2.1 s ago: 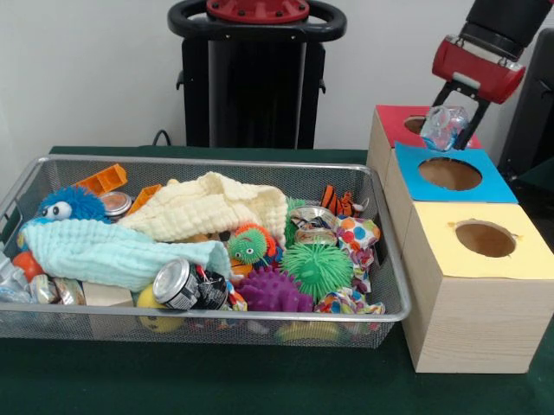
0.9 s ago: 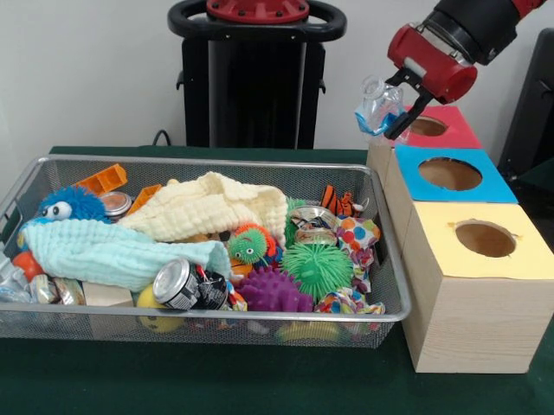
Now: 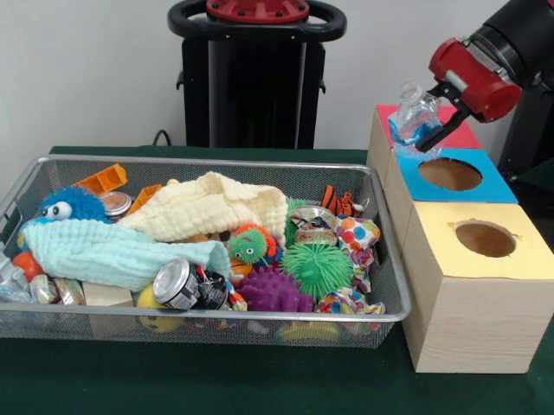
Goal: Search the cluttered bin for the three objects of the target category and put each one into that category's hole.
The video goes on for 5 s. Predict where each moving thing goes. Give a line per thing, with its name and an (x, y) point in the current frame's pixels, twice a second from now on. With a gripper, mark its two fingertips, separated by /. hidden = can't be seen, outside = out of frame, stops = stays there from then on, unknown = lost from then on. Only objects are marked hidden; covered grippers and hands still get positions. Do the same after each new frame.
crushed clear plastic bottle: (415, 124) (439, 138) (445, 143) (449, 143) (464, 143) (471, 141) (468, 137) (455, 130) (444, 128) (443, 131) (443, 136)
gripper: (425, 138)/(409, 121) (441, 148)/(425, 131) (443, 150)/(427, 132) (452, 149)/(435, 132) (467, 150)/(450, 134) (472, 148)/(455, 133) (464, 142)/(448, 126) (448, 137)/(433, 122) (440, 136)/(424, 121) (441, 141)/(426, 127) (441, 146)/(425, 131)

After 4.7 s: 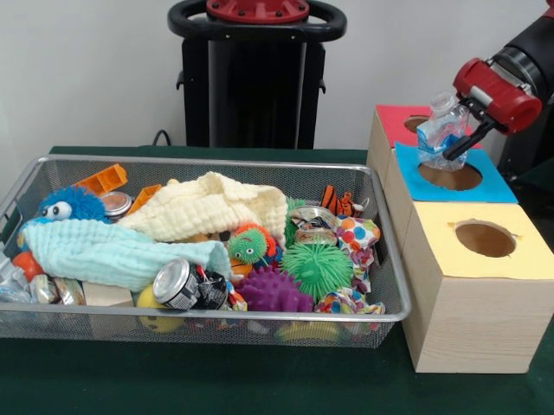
crushed clear plastic bottle: (443, 133) (442, 138) (447, 142) (452, 144) (457, 144) (453, 151) (444, 161) (444, 169) (450, 177) hidden hidden
gripper: (441, 143)/(425, 128) (441, 147)/(425, 132) (442, 153)/(426, 138) (455, 150)/(439, 137) (456, 155)/(435, 138) (454, 162)/(431, 147) (451, 161)/(429, 145) (444, 137)/(422, 123) (448, 128)/(426, 115) (437, 132)/(414, 122) (294, 121)/(278, 112)

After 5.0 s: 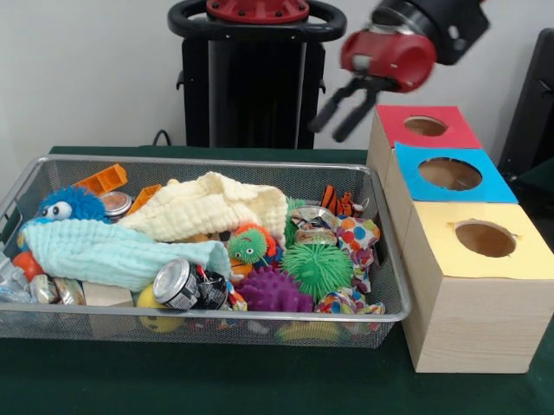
gripper: (322, 125)/(303, 117) (197, 111)/(188, 102) (124, 150)/(120, 138) (116, 195)/(111, 181) (114, 219)/(107, 206) (79, 218)/(70, 207) (46, 229)/(36, 217) (33, 266)/(21, 253) (50, 294)/(37, 281) (61, 311)/(47, 299) (98, 319)/(80, 305)

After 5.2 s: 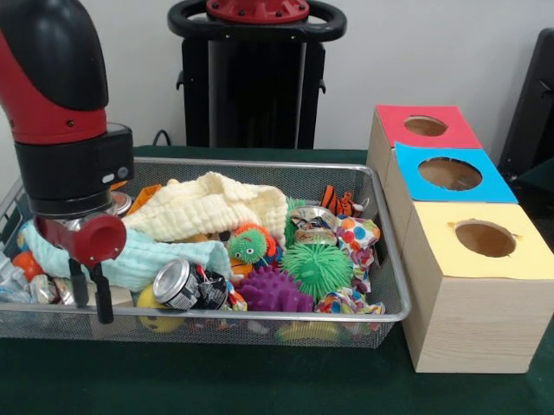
light blue cloth: (121, 254) (121, 254) (121, 254) (121, 254) (121, 254) (121, 254) (121, 254) (124, 252) (131, 246) (132, 244) (133, 242)
wooden block: (110, 308) (110, 308) (110, 308) (110, 308) (111, 308) (112, 308) (112, 308) (118, 305) (132, 292) (134, 286) (135, 283)
gripper: (104, 318)/(84, 305) (95, 301)/(75, 289) (80, 286)/(61, 274) (104, 290)/(84, 279) (134, 303)/(115, 292) (132, 303)/(114, 292) (133, 302)/(116, 291) (140, 298)/(122, 287) (159, 284)/(138, 273) (159, 273)/(139, 264) (161, 268)/(142, 261)

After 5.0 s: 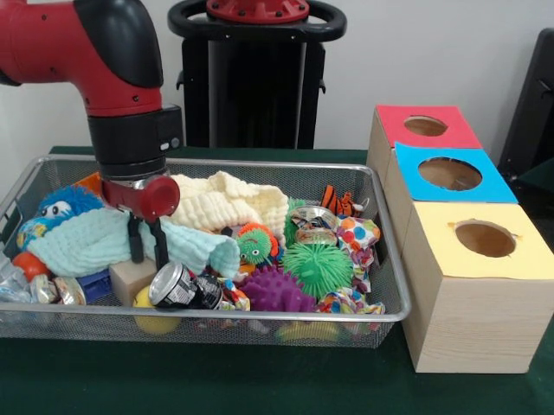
light blue cloth: (132, 242) (136, 241) (150, 238) (160, 233) (164, 230) (166, 222) stops
cream cloth: (214, 204) (214, 204) (216, 200) (218, 196) stops
wooden block: (135, 284) (136, 280) (141, 274) (140, 279) stops
gripper: (161, 268)/(142, 261) (163, 263)/(146, 256) (185, 253)/(170, 246) (201, 245)/(187, 238) (201, 239)/(188, 230) (197, 224)/(182, 213) (170, 196)/(154, 182) (121, 184)/(107, 169) (75, 199)/(63, 184) (60, 230)/(48, 214) (52, 259)/(40, 242)

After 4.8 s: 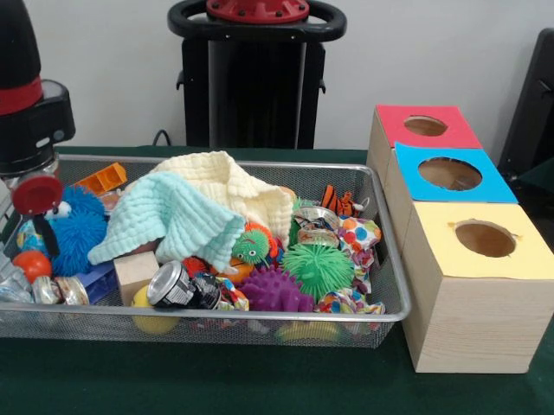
crushed silver can: (60, 296) (69, 297) (77, 298) (78, 299) stops
gripper: (53, 253)/(41, 236) (55, 275)/(44, 257) (71, 291)/(59, 275) (63, 288)/(58, 282) (61, 281)/(61, 281) (90, 265)/(90, 265) (90, 258)/(90, 258) (54, 272)/(54, 272) outside outside outside

